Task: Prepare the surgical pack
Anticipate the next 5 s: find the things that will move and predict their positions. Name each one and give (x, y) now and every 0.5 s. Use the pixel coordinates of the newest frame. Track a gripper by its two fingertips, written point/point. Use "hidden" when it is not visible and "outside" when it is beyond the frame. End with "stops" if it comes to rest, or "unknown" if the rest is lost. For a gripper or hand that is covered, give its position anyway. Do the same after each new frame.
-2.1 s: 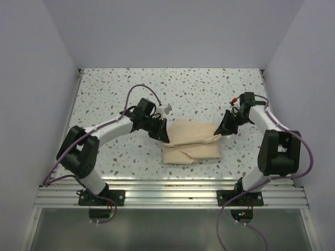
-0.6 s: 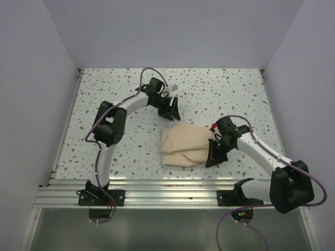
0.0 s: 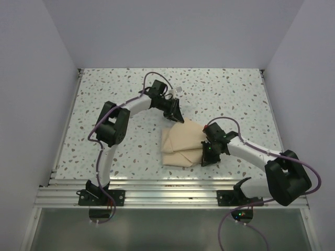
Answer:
beige folded cloth: (185, 144) (180, 136) (177, 122) (180, 124) (182, 127) (181, 129) (180, 130) (180, 130) (180, 130) (177, 122) (175, 118)
robot's left gripper: (183, 122)/(184, 122) (183, 114)/(183, 114) (177, 106)/(177, 106) (184, 125)/(184, 125) (178, 147)/(182, 149) (172, 123)/(176, 124) (165, 134)/(167, 134) (154, 122)/(161, 123) (148, 119)/(160, 123) (150, 117)/(163, 125) (167, 123)/(178, 133)
robot's right gripper: (202, 165)/(202, 165) (197, 156)/(197, 156) (197, 131)/(197, 131) (217, 131)/(217, 131) (215, 128)/(215, 128) (206, 113)/(208, 114) (201, 124)/(201, 124) (208, 135)/(209, 135) (204, 144)/(204, 145) (196, 107)/(198, 110) (209, 120)/(218, 128)

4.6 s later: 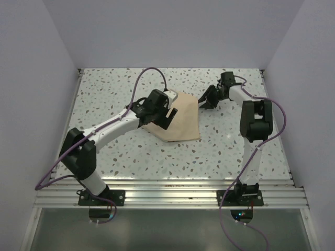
beige folded cloth: (176, 119) (174, 117) (173, 117) (172, 116) (172, 116) (171, 115) (168, 115) (165, 115) (162, 115) (160, 116) (158, 117)
robot's left gripper: (155, 116)/(168, 124) (166, 125)/(177, 136) (166, 128)/(174, 137) (166, 130)/(168, 132) (167, 130)/(167, 130) (167, 129)/(168, 129) (170, 126)/(170, 127) (169, 126)/(170, 126) (168, 124)/(169, 124) (168, 124)/(169, 124) (165, 125)/(166, 125)
robot's right gripper: (197, 103)/(200, 108) (210, 123)/(219, 131) (209, 129)/(219, 137) (207, 129)/(218, 137) (193, 125)/(196, 128) (184, 121)/(184, 122) (173, 117)/(173, 117) (165, 113)/(165, 114) (186, 114)/(186, 115) (183, 116)/(183, 116) (161, 119)/(161, 119)

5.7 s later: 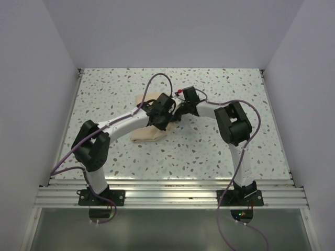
robot's left gripper: (164, 127)/(164, 127) (164, 124)/(165, 124) (161, 124)/(161, 125) (159, 126)/(160, 126) (154, 128)/(165, 132) (155, 126)/(166, 130) (159, 127)/(159, 127) (158, 125)/(158, 125) (156, 123)/(157, 124) (160, 127)/(160, 127) (160, 128)/(160, 128)
robot's right gripper: (161, 120)/(161, 120) (178, 118)/(178, 118) (164, 127)/(164, 127) (160, 124)/(160, 124) (167, 127)/(168, 127) (171, 128)/(171, 128) (171, 127)/(171, 128) (167, 123)/(167, 123) (151, 122)/(151, 122) (160, 124)/(160, 124) (167, 116)/(167, 116)

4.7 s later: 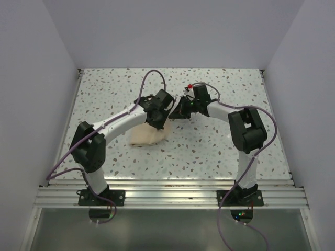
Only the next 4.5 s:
beige folded cloth: (151, 123) (152, 124) (152, 126) (152, 127) (152, 127) (151, 127) (151, 128) (151, 128) (151, 123) (152, 114)
robot's left gripper: (159, 127)/(160, 128) (161, 128)/(161, 128) (161, 132)/(164, 134) (159, 127)/(165, 130) (165, 127)/(165, 127) (162, 127)/(163, 127) (168, 128)/(169, 128) (168, 141)/(168, 141) (159, 134)/(159, 134) (146, 138)/(150, 139)
robot's right gripper: (169, 118)/(169, 118) (163, 116)/(163, 116) (160, 113)/(160, 113) (174, 117)/(174, 117) (163, 133)/(163, 133) (175, 127)/(175, 127) (168, 106)/(168, 106) (164, 115)/(164, 115) (172, 111)/(172, 111) (176, 109)/(177, 110)

